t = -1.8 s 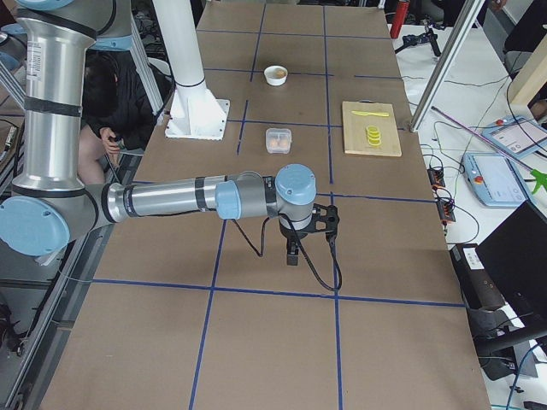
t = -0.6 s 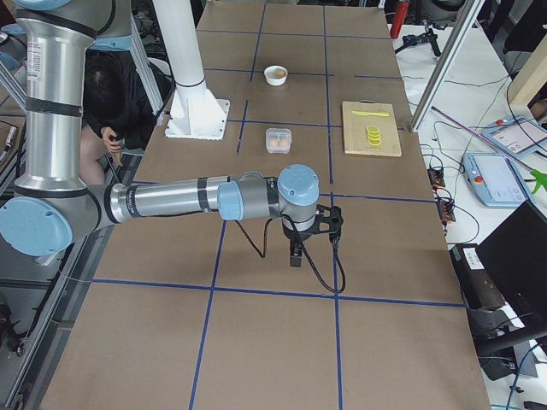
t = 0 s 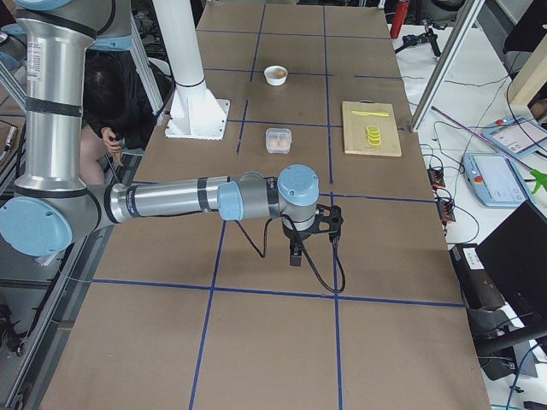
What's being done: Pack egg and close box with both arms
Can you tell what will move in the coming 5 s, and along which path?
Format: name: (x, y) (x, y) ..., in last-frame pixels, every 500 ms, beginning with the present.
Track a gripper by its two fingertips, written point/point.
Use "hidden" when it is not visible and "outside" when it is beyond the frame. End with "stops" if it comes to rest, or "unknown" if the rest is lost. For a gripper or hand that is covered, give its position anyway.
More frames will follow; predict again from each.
robot's left gripper: outside (336, 0)/(331, 6) (319, 26)/(317, 31) (299, 50)/(299, 57) (291, 61)/(291, 68) (285, 66)/(284, 73) (281, 68)/(280, 76) (278, 70)/(277, 78) stops

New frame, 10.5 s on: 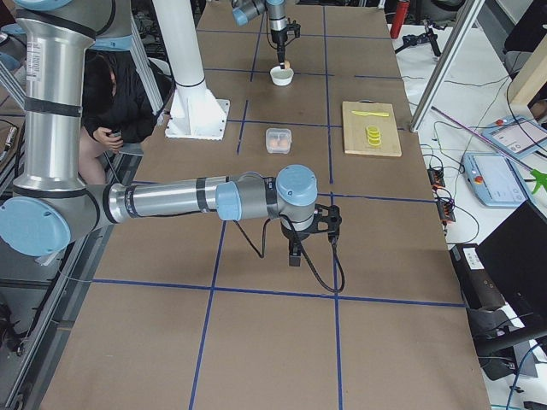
brown egg: (285, 65) (284, 85) (282, 104) (280, 120) (278, 129) (277, 131) (275, 133) (274, 134) (274, 134) hidden hidden
robot's left gripper: (282, 65)/(281, 70) (287, 80)/(288, 84) (279, 104)/(281, 107) (271, 125)/(275, 127) (271, 131)/(274, 133) (271, 130)/(274, 133) (271, 127)/(274, 131) (280, 115)/(283, 119) (293, 90)/(295, 96) (307, 62)/(308, 70) (318, 41)/(316, 51)
robot's right gripper: (297, 231)/(296, 260) (297, 232)/(296, 261) (301, 228)/(300, 257) (302, 225)/(301, 254) (303, 225)/(303, 254) (304, 225)/(304, 253) (305, 223)/(305, 252) (306, 218)/(306, 247) (307, 194)/(309, 220) (305, 173)/(304, 196) (294, 164)/(291, 181)

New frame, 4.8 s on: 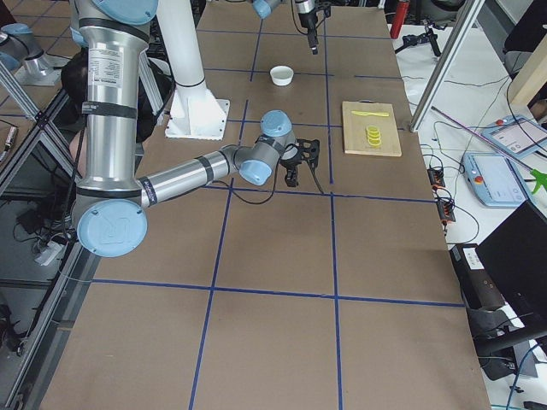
robot's left gripper: (314, 47)/(314, 56) (323, 32)/(320, 43) (331, 13)/(327, 24) (333, 7)/(329, 17) (333, 7)/(328, 17) (331, 9)/(327, 19) (323, 10)/(319, 21) outside/(319, 2) outside outside outside/(309, 0)
robot's right gripper: (298, 164)/(295, 185) (286, 167)/(286, 171) (276, 154)/(276, 154) (276, 138)/(276, 138) (280, 124)/(280, 124) (288, 114)/(288, 123) (307, 113)/(306, 133) (321, 149)/(326, 170) (304, 215)/(313, 239) (287, 247)/(292, 275) (285, 261)/(284, 293)

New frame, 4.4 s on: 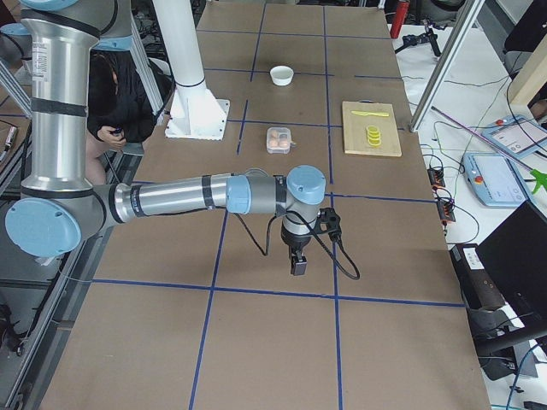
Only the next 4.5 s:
robot's right gripper: (288, 244)/(294, 271) (285, 260)/(284, 292) (289, 265)/(289, 296) (295, 267)/(296, 299) stops

